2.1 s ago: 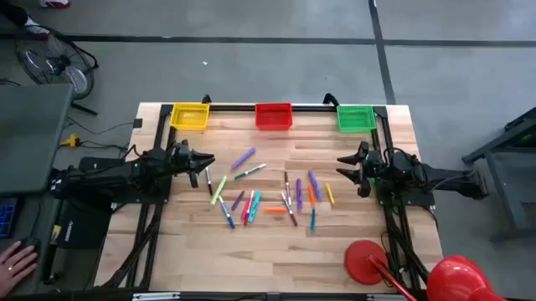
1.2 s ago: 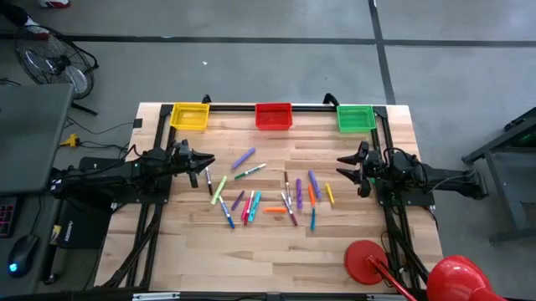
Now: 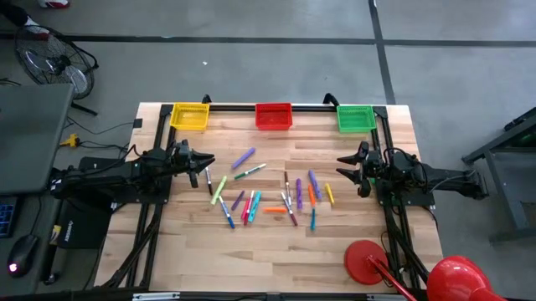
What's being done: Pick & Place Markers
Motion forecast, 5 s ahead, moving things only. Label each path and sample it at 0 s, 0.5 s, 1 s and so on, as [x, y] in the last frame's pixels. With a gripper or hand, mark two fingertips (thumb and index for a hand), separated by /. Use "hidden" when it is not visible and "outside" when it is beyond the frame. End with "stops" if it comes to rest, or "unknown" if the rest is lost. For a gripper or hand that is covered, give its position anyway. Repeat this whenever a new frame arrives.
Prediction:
robot's right gripper: [336, 169]/[337, 161] [336, 169]/[337, 161] [336, 169]/[337, 161] [336, 169]/[337, 161] [336, 169]/[337, 161] [333, 167]/[334, 161] [338, 157]/[343, 152] [334, 166]/[341, 162] [342, 169]/[349, 165] [353, 167]/[363, 161] [359, 167]/[371, 161]

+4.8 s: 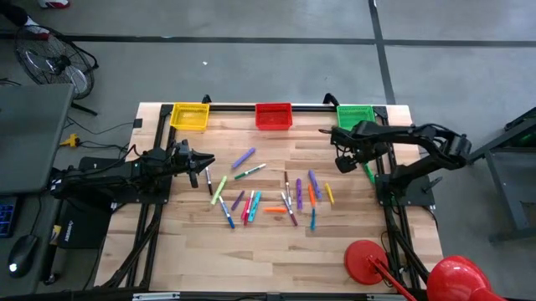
green marker: [368, 171] [368, 171] [368, 171] [366, 172] [364, 173] [354, 166] [352, 148] [350, 133] [352, 126] [354, 122] [356, 120]
hand on the left: outside outside outside outside outside outside outside [358, 299]/[364, 297] [349, 299]/[357, 297] [351, 299]/[359, 291] [352, 299]/[361, 287]
robot's right gripper: [357, 167]/[368, 161] [358, 168]/[370, 163] [357, 171]/[368, 168] [357, 172]/[365, 170] [358, 171]/[360, 170] [352, 163]/[354, 162] [343, 153]/[345, 152] [349, 125]/[350, 122] [353, 119]/[353, 117] [356, 117]/[356, 114] [358, 115]/[358, 113]

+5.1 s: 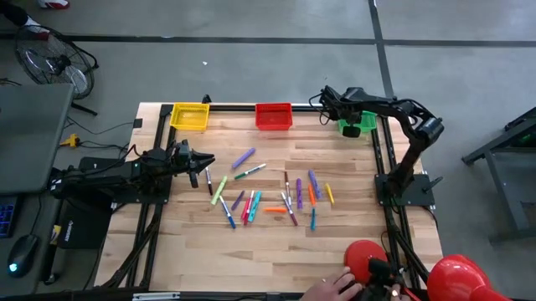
hand on the left: [352, 299]/[362, 286] [347, 297]/[358, 277] [347, 296]/[358, 275] [345, 296]/[356, 276] [341, 299]/[350, 285] [335, 299]/[341, 295] outside outside outside outside outside
robot's right gripper: [358, 115]/[359, 112] [356, 114]/[356, 111] [355, 117]/[356, 112] [353, 115]/[354, 109] [337, 118]/[341, 114] [327, 131]/[332, 128] [328, 144]/[334, 139] [324, 172]/[334, 167] [319, 185]/[329, 180] [315, 188]/[324, 183] [313, 190]/[322, 185]

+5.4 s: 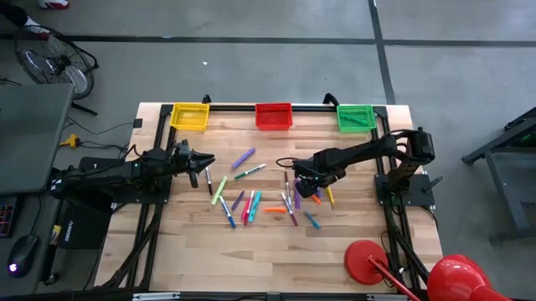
lavender marker: [314, 185] [315, 184] [316, 184] [317, 183] [313, 173] [313, 161] [325, 143] [337, 125] [347, 116] [353, 116] [355, 117]
hand on the left: outside outside outside outside outside outside outside [363, 299]/[358, 293] [365, 299]/[364, 288] [363, 298]/[371, 277] [358, 293]/[364, 265]
robot's right gripper: [312, 191]/[321, 187] [313, 190]/[320, 187] [315, 190]/[318, 188] [315, 189]/[317, 188] [311, 181]/[313, 180] [309, 166]/[312, 165] [317, 147]/[320, 147] [334, 128]/[337, 128] [343, 116]/[345, 118] [349, 113]/[350, 115] [351, 117]/[352, 120]

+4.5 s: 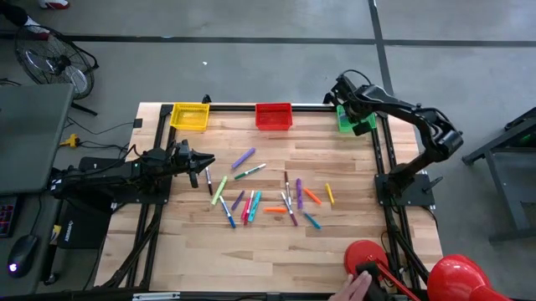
hand on the left: [363, 298]/[371, 277] [358, 293]/[364, 265] [361, 292]/[363, 265] [361, 292]/[363, 264] [355, 295]/[358, 269] [341, 298]/[339, 284] outside outside outside outside outside
robot's right gripper: [349, 113]/[350, 115] [351, 117]/[352, 120] [356, 118]/[357, 120] [355, 114]/[357, 119] [350, 111]/[355, 117] [333, 116]/[340, 117] [318, 132]/[324, 131] [306, 159]/[312, 157] [313, 186]/[319, 183] [305, 203]/[312, 201] [296, 201]/[304, 199]

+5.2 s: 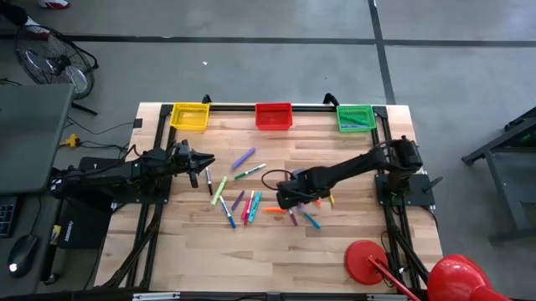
purple marker: [299, 195] [300, 195] [301, 194] [301, 192] hidden [322, 135] hidden hidden [355, 121] stops
robot's right gripper: [294, 201]/[302, 199] [297, 200]/[304, 199] [300, 200]/[302, 200] [299, 196]/[301, 195] [303, 164]/[305, 164] [310, 145]/[312, 146] [330, 122]/[331, 123] [345, 116]/[346, 118] [351, 118]/[351, 120] stops

